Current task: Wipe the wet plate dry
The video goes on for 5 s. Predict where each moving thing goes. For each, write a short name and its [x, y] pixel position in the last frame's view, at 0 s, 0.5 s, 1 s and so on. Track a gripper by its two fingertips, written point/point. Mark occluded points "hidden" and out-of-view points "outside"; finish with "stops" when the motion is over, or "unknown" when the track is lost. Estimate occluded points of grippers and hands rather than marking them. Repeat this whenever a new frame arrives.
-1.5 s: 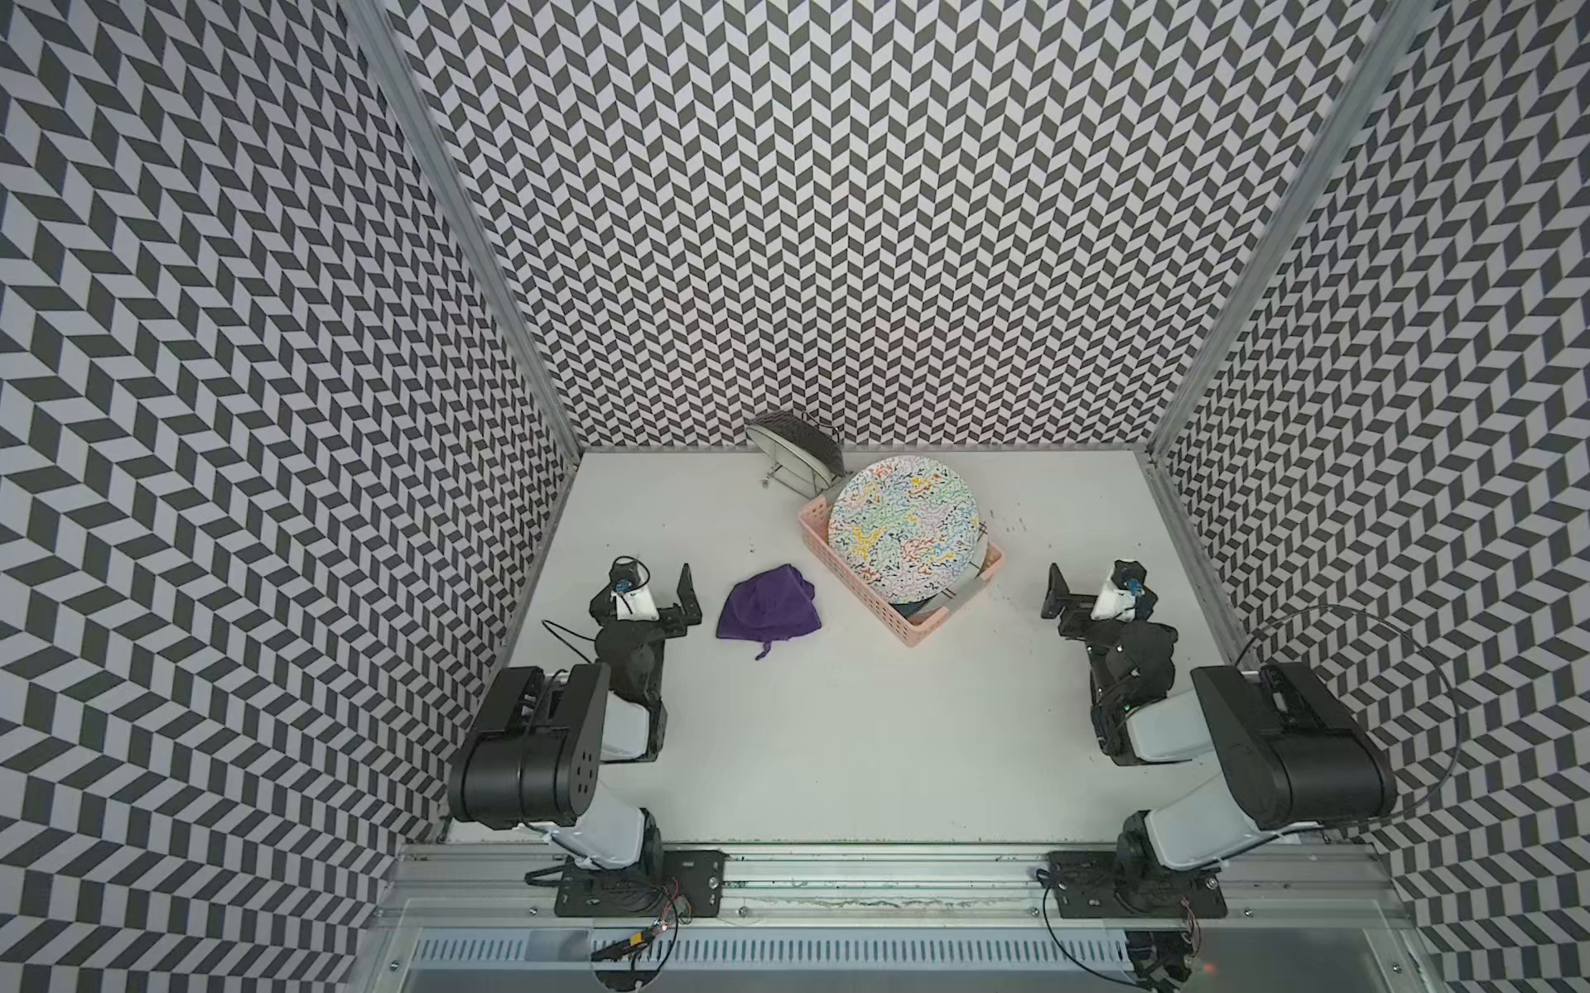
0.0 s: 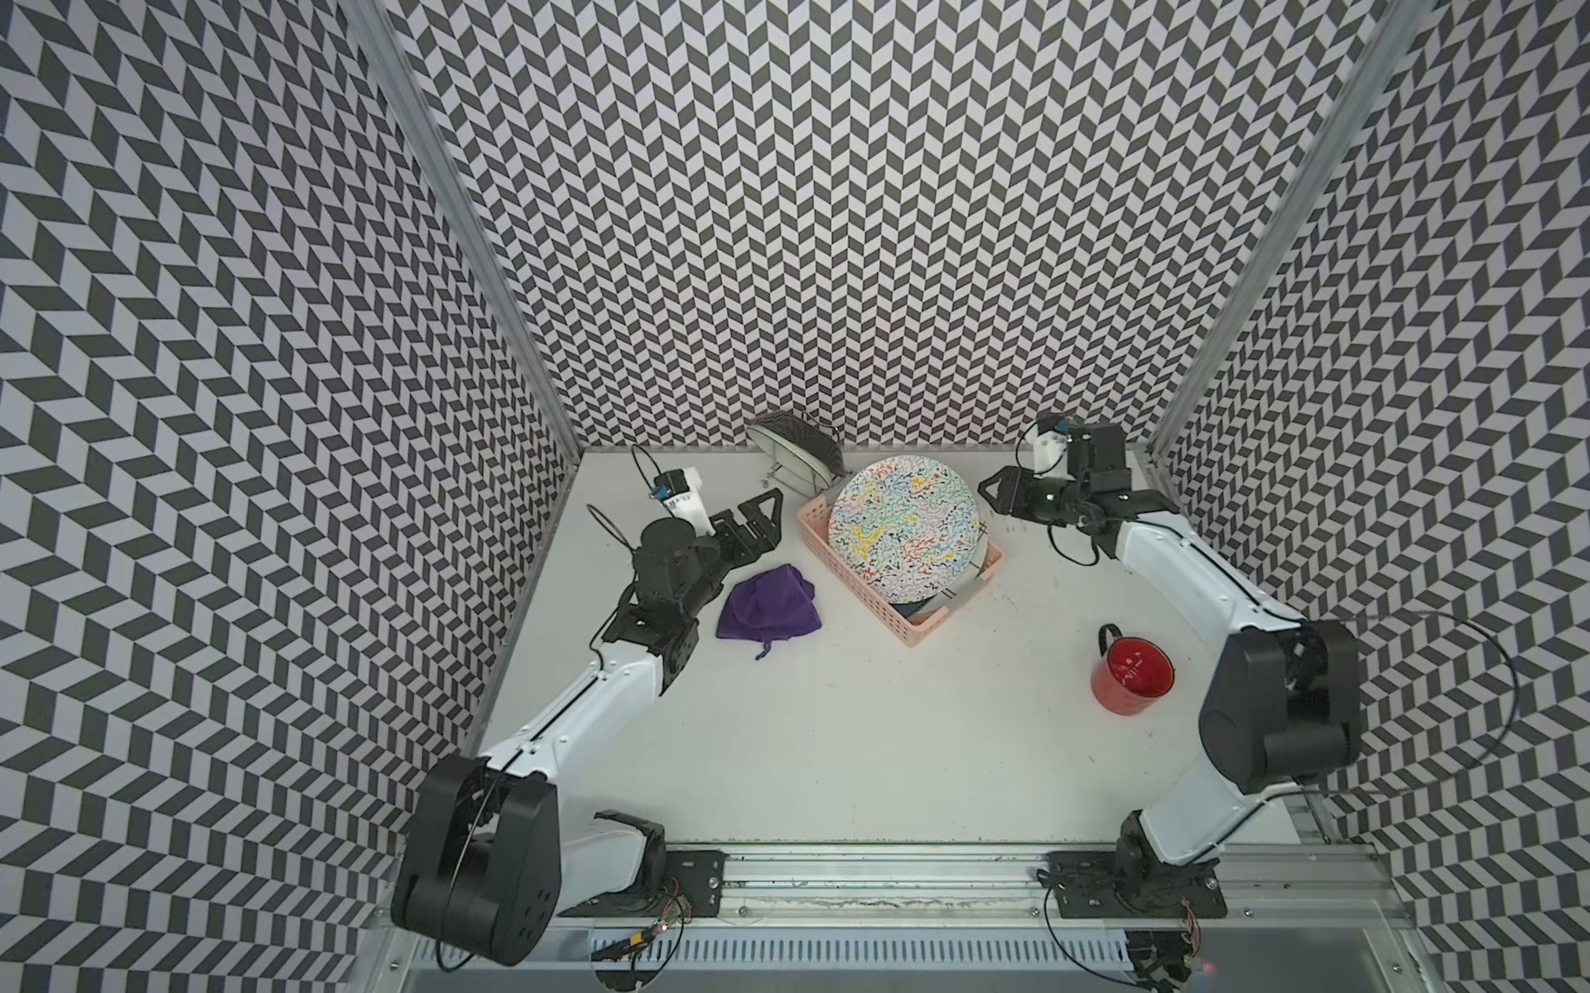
round multicolored patterned plate: [907, 526] [907, 519] [907, 511] [907, 504] [946, 472] [936, 518] [903, 511] [903, 492] [882, 511] [857, 547] [881, 478]
purple cloth: [770, 606] [770, 606] [770, 606] [770, 606] [774, 573] [792, 519] [847, 554] [833, 519] [829, 489] [886, 489] [867, 478]
robot's left gripper: [726, 512]/[773, 493] [780, 553]/[800, 537] [808, 557]/[825, 544] [764, 549]/[791, 538] [768, 593]/[782, 591] [789, 473]/[792, 473] [868, 541]/[871, 541] [866, 511]/[869, 511] [816, 451]/[819, 451] [850, 447]/[853, 447] [850, 451]/[853, 452]
robot's right gripper: [978, 488]/[1001, 494] [936, 501]/[958, 507] [912, 515]/[925, 520] [937, 503]/[940, 504] [980, 493]/[983, 494] [962, 535]/[964, 537] [931, 515]/[932, 518] [938, 501]/[940, 504] [908, 531]/[910, 533] [888, 545]/[890, 545] [871, 498]/[874, 499]

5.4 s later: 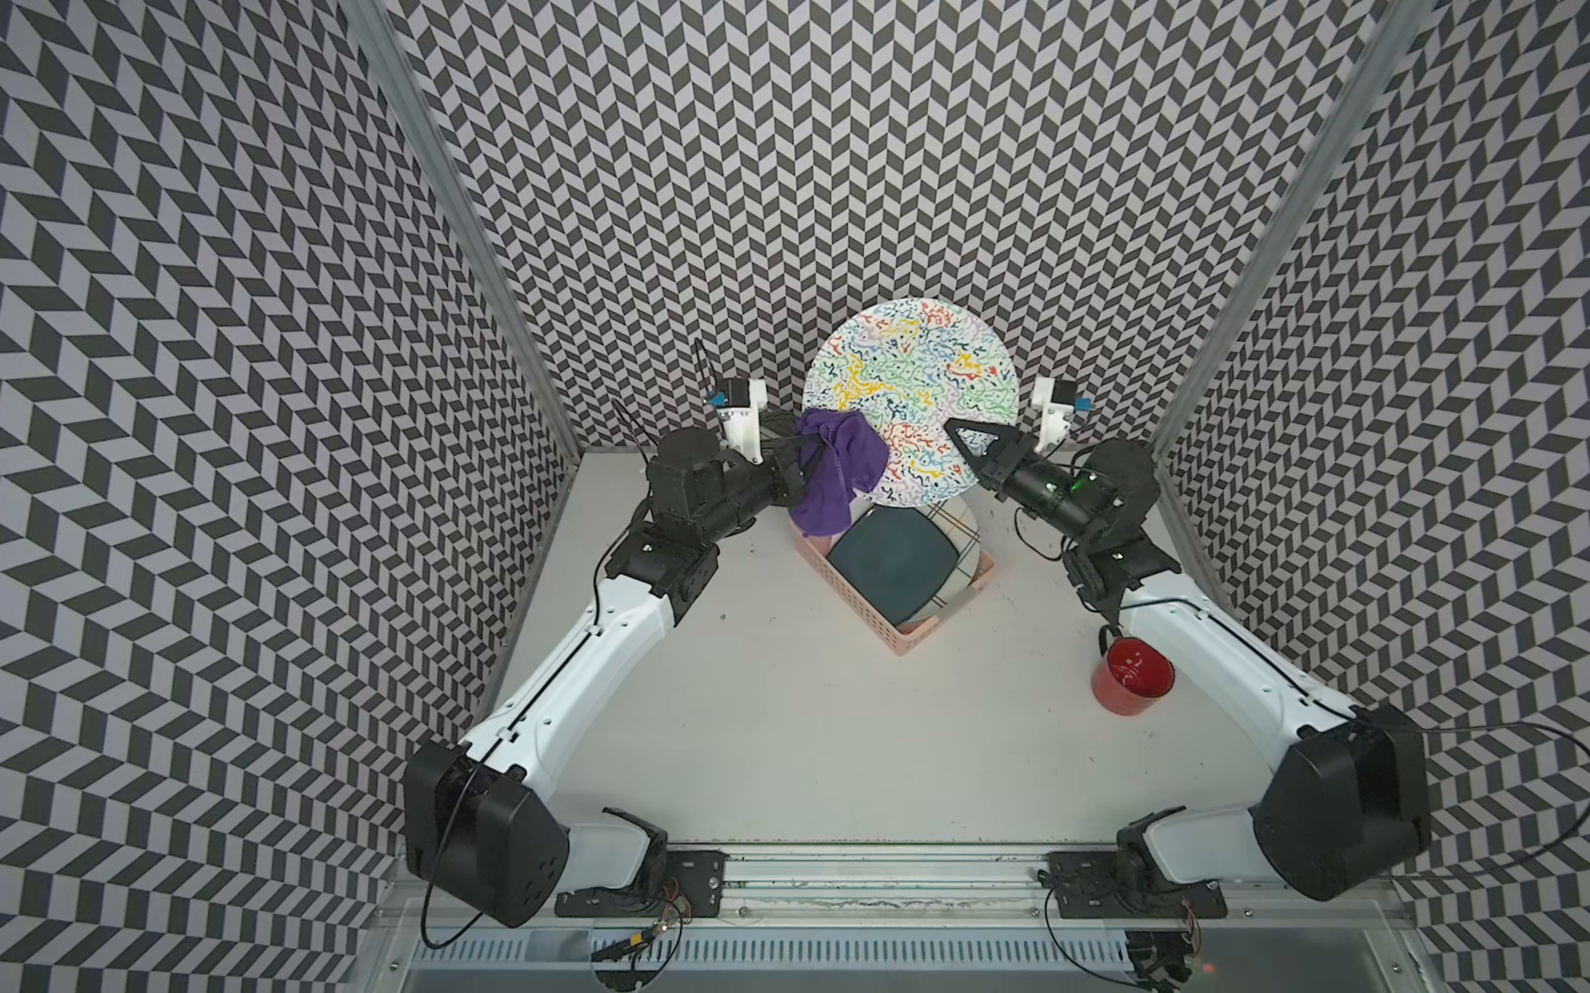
round multicolored patterned plate: [909, 402] [879, 459] [889, 476] [903, 458] [901, 435] [900, 412] [917, 357] [938, 295] [947, 289] [936, 368] [922, 416]
purple cloth: [837, 467] [823, 460] [861, 479] hidden hidden hidden hidden hidden [903, 453] [905, 469] [885, 462]
robot's left gripper: [820, 440]/[823, 440] [843, 435]/[846, 436] [871, 432]/[874, 432] [847, 461]/[850, 462] [782, 405]/[782, 404] [816, 350]/[812, 350] [887, 373]/[883, 372] [892, 362]/[888, 361] [866, 378]/[863, 378] [848, 367]/[850, 368] [934, 459]/[938, 461]
robot's right gripper: [943, 424]/[944, 426] [909, 475]/[911, 477] [899, 525]/[901, 527] [956, 473]/[956, 475] [1020, 408]/[1017, 410] [971, 431]/[966, 433] [995, 357]/[990, 358] [940, 378]/[935, 378] [1026, 329]/[1023, 331] [982, 431]/[982, 434] [943, 437]/[944, 440]

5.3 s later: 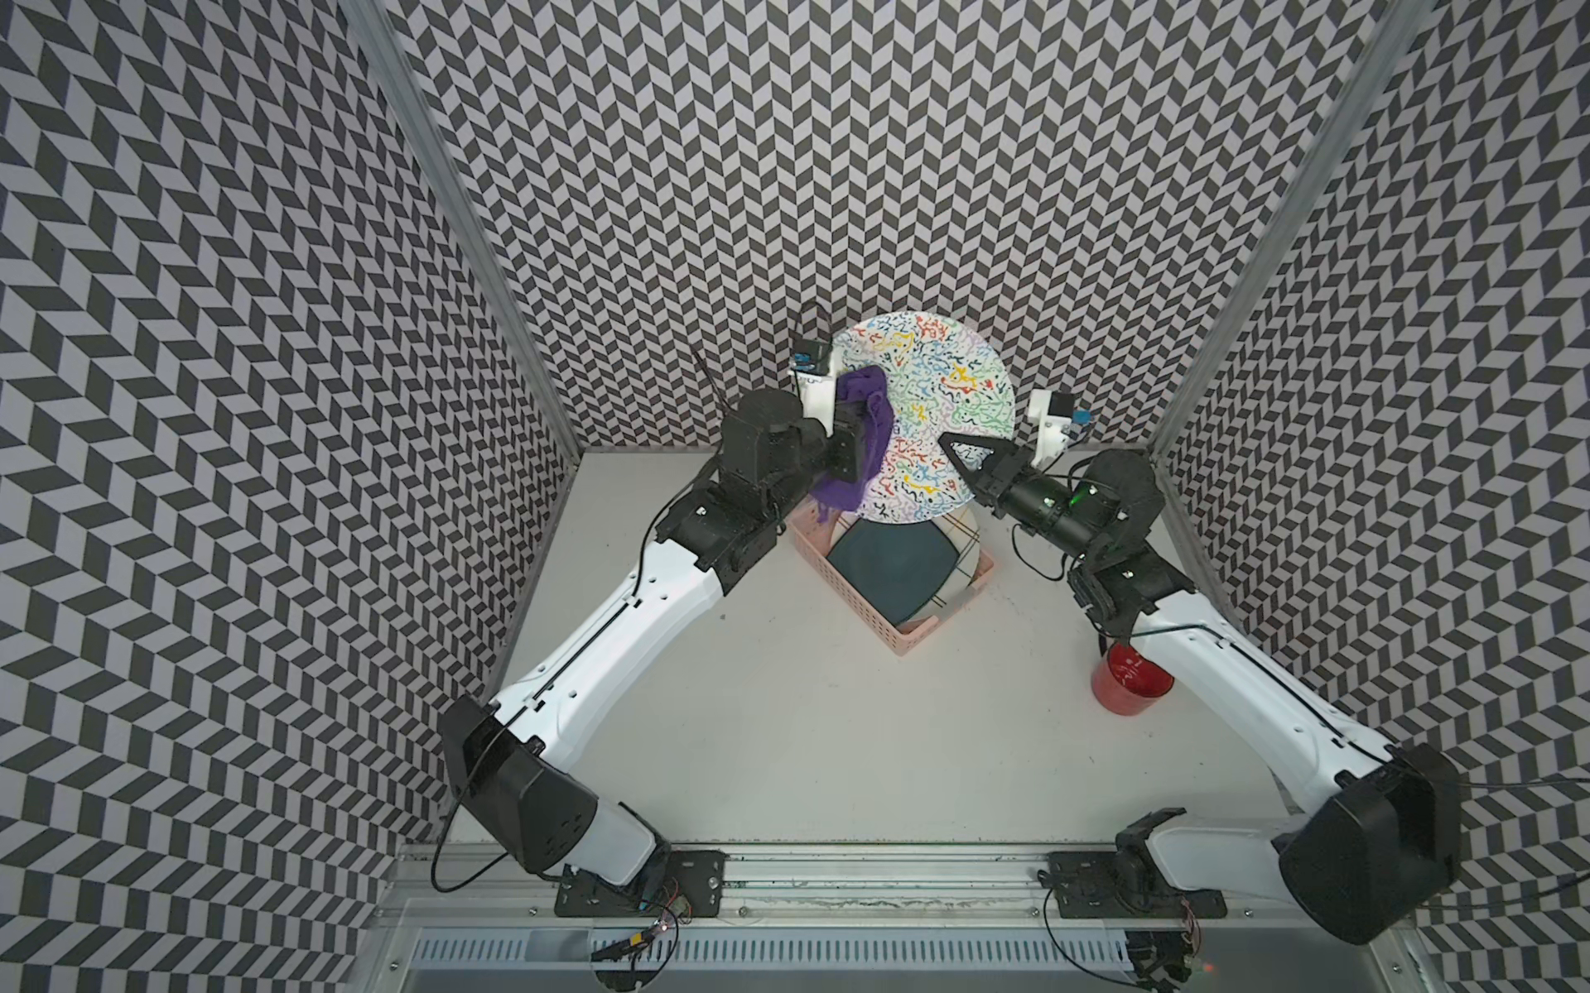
round multicolored patterned plate: [912, 417] [877, 472] [860, 499] [860, 462] [922, 372] [845, 375] [920, 317] [996, 258] [898, 478] [768, 658] [751, 670]
purple cloth: [852, 437] [867, 454] [899, 464] [817, 434] [775, 407] hidden hidden [850, 429] [799, 421] [792, 464] [788, 474]
robot's left gripper: [854, 405]/[858, 405] [876, 421]/[879, 422] [911, 432]/[914, 433] [823, 403]/[826, 403] [765, 371]/[764, 370] [841, 362]/[838, 361] [819, 340]/[815, 339] [844, 390]/[841, 390] [785, 376]/[787, 376] [795, 424]/[798, 424] [795, 435]/[798, 435]
robot's right gripper: [939, 438]/[940, 441] [909, 485]/[911, 487] [886, 493]/[888, 495] [899, 471]/[901, 473] [974, 404]/[971, 405] [907, 398]/[904, 399] [908, 397]/[906, 398] [1030, 308]/[1028, 310] [920, 507]/[922, 508] [798, 644]/[802, 643] [789, 659]/[809, 653]

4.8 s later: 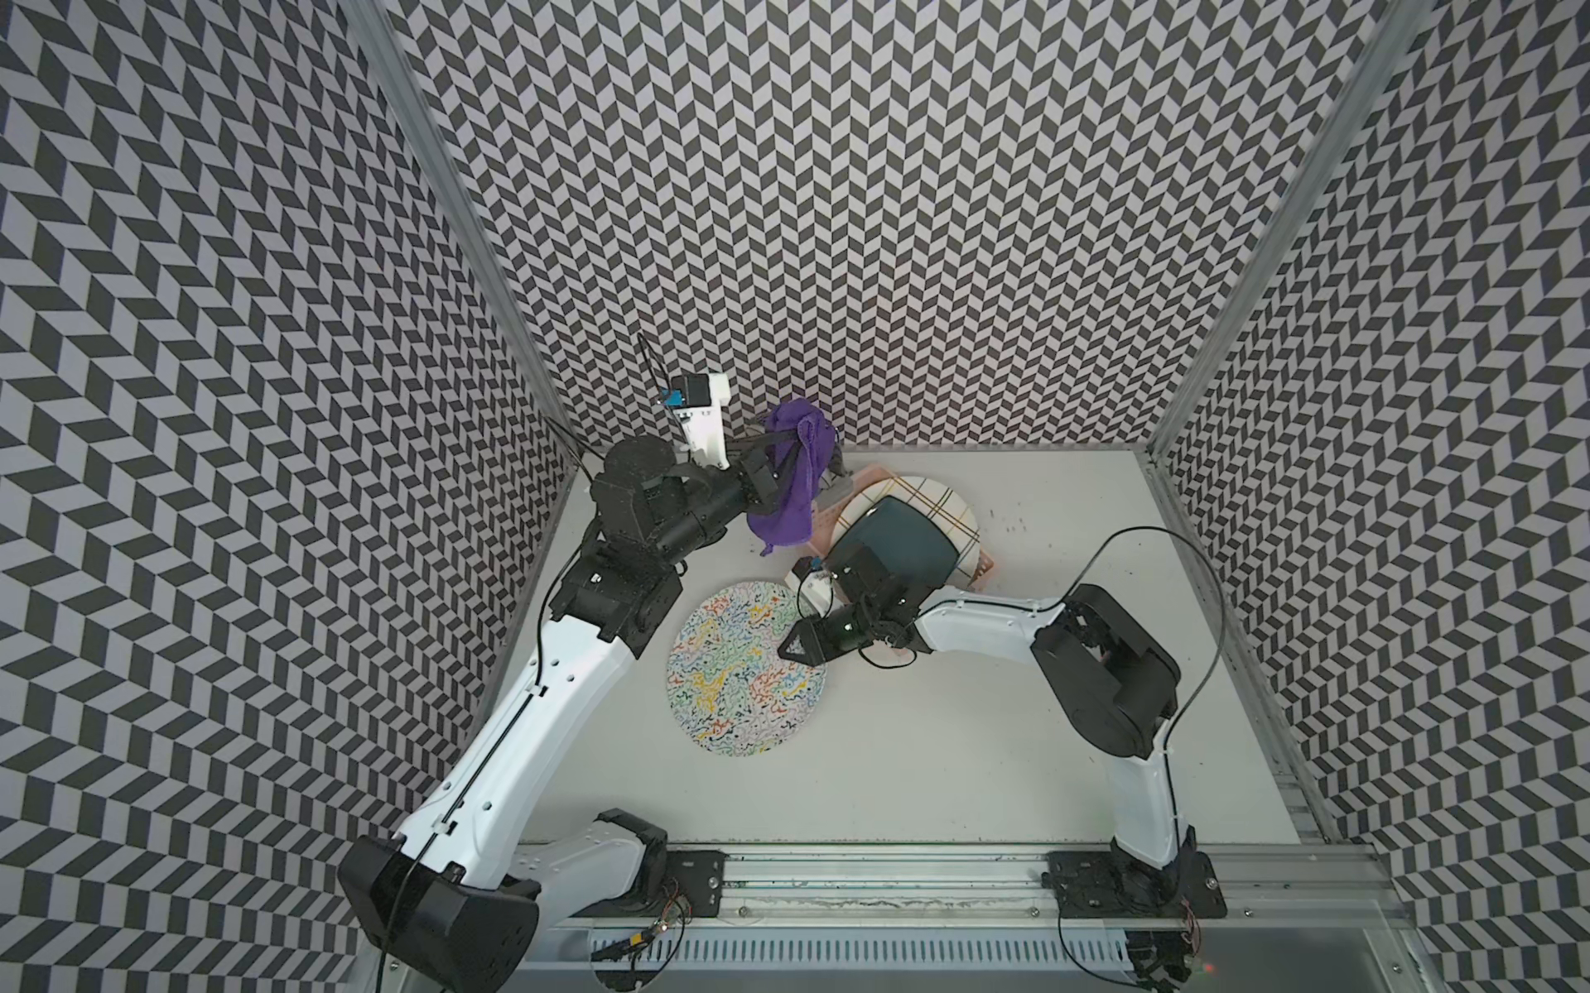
purple cloth: [790, 472] [785, 483] [788, 539] [795, 579] [797, 589] [806, 580] [834, 522] [822, 488] [823, 473] [832, 469] [839, 464]
square dark teal plate: [894, 559] [897, 559] [899, 559] [899, 559] [892, 559] [886, 542] [881, 483] [867, 471] [858, 470] stops
robot's left gripper: [796, 433]/[799, 433] [786, 439]/[789, 439] [801, 510]/[804, 510] [808, 556]/[810, 556] [823, 576]/[826, 575] [803, 549]/[805, 548] [848, 498]/[851, 499] [877, 473]/[880, 474] [851, 443]/[854, 444] [885, 455]/[888, 456] [843, 421]/[846, 421]
robot's right gripper: [782, 652]/[796, 647] [820, 663]/[859, 647] [927, 495]/[957, 497] [928, 539]/[956, 538] [906, 569]/[921, 572] [909, 567]/[916, 568] [903, 504]/[907, 508] [902, 471]/[904, 477] [860, 515]/[863, 519] [864, 508]/[868, 512] [863, 494]/[867, 497]

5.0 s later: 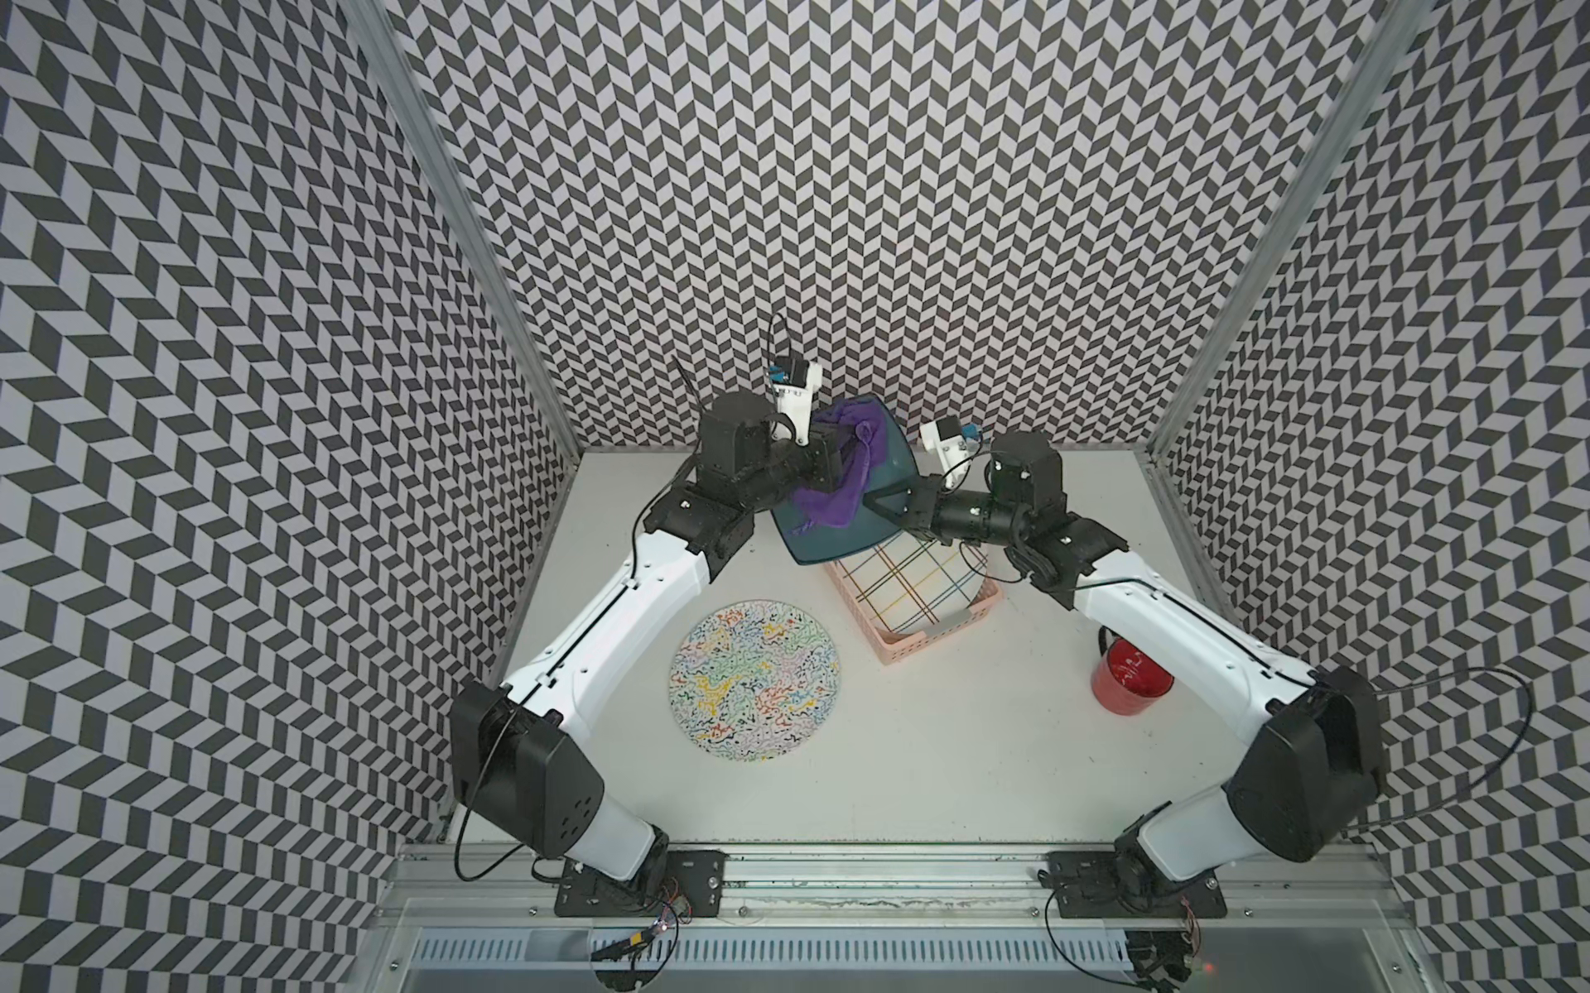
purple cloth: [840, 464] [833, 464] [814, 426] [822, 425] [837, 435] [840, 436] [840, 434] [887, 477] [802, 442] [862, 467] [834, 444]
square dark teal plate: [845, 479] [919, 382] [892, 384] [877, 370] [871, 345] [888, 367] [912, 400] [902, 410] [864, 457] [847, 494] [881, 460]
robot's left gripper: [846, 429]/[849, 429] [811, 424]/[812, 423] [804, 388]/[801, 387] [855, 383]/[852, 381] [854, 365]/[851, 364] [839, 428]/[837, 427] [844, 396]/[847, 396] [893, 442]/[896, 443] [813, 409]/[817, 409] [875, 437]/[878, 438] [898, 446]/[901, 448]
robot's right gripper: [863, 499]/[868, 502] [933, 418]/[933, 423] [942, 404]/[938, 406] [915, 388]/[911, 389] [889, 402]/[884, 403] [983, 368]/[981, 372] [935, 429]/[936, 433] [919, 436]/[921, 441] [882, 482]/[884, 486] [863, 511]/[866, 515] [868, 505]/[871, 508]

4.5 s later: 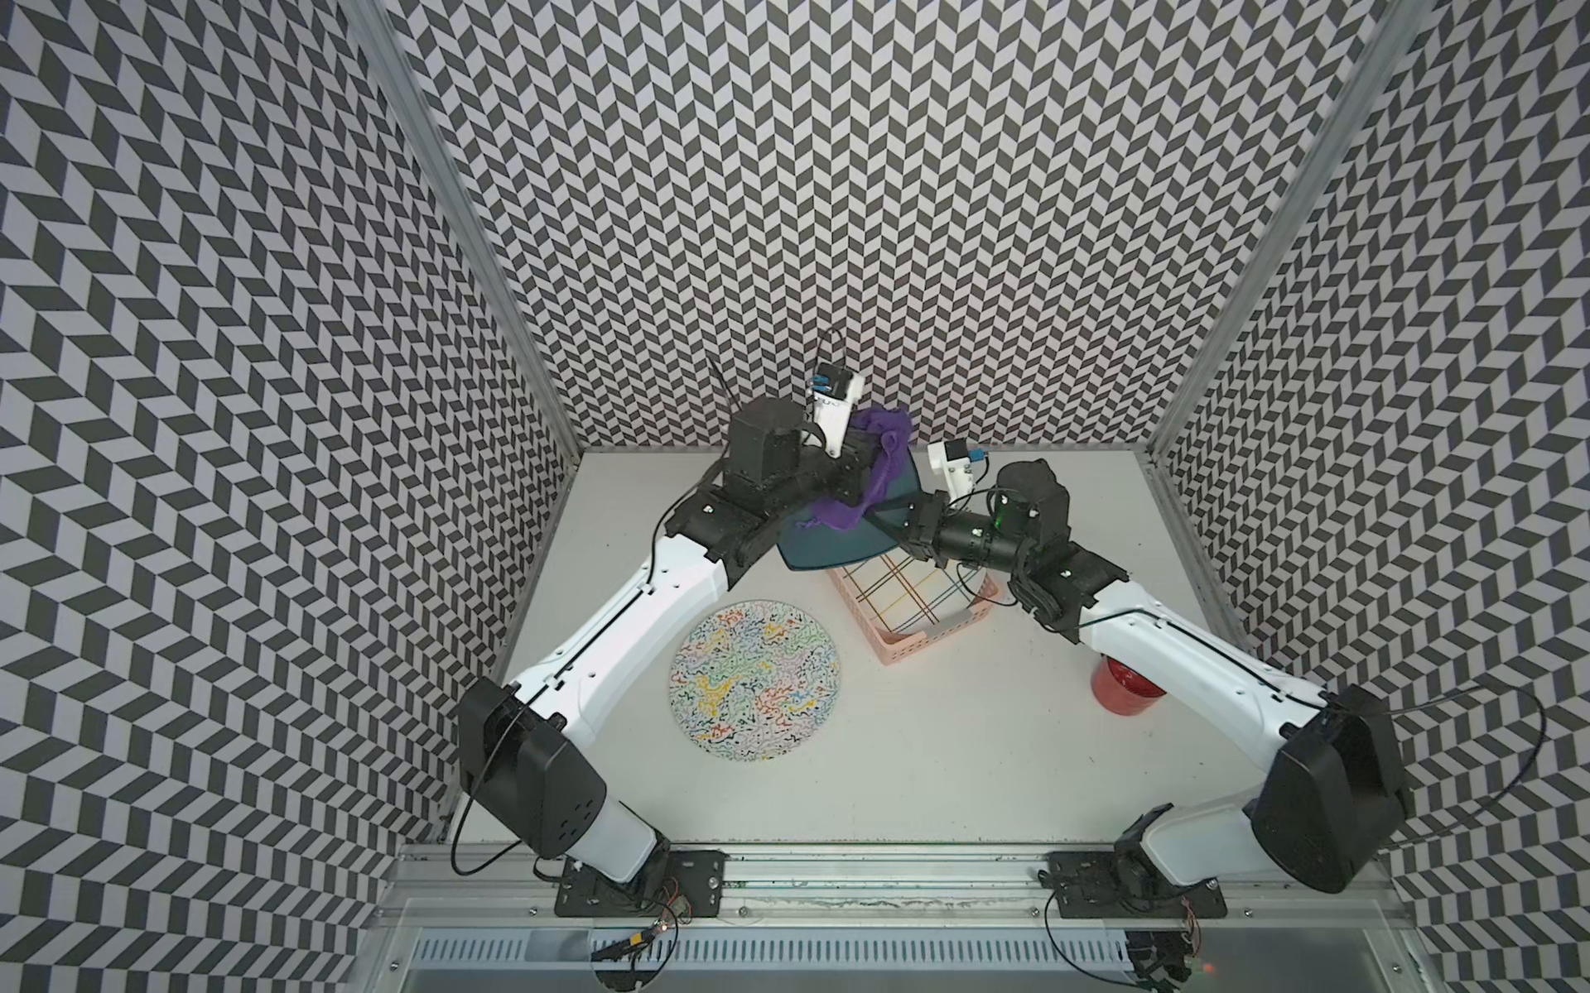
purple cloth: [862, 467] [834, 444] [806, 421] hidden hidden [897, 454] [871, 456] [870, 462] [877, 469] [824, 433] [790, 409]
square dark teal plate: [847, 494] [881, 460] [916, 426] [917, 408] [896, 401] [955, 334] [932, 397] [906, 430] [887, 445] [894, 453] [812, 563]
robot's left gripper: [875, 437]/[878, 438] [898, 446]/[901, 448] [754, 386]/[754, 385] [833, 353]/[830, 351] [866, 352]/[863, 350] [912, 379]/[909, 377] [874, 405]/[876, 405] [845, 413]/[848, 413] [876, 433]/[880, 434] [768, 390]/[769, 389] [779, 351]/[781, 351]
robot's right gripper: [863, 511]/[866, 515] [868, 505]/[871, 508] [966, 437]/[965, 441] [911, 463]/[909, 465] [936, 424]/[932, 426] [967, 373]/[961, 374] [962, 433]/[962, 438] [885, 502]/[888, 505] [891, 492]/[893, 495] [967, 430]/[966, 435] [823, 580]/[828, 581]

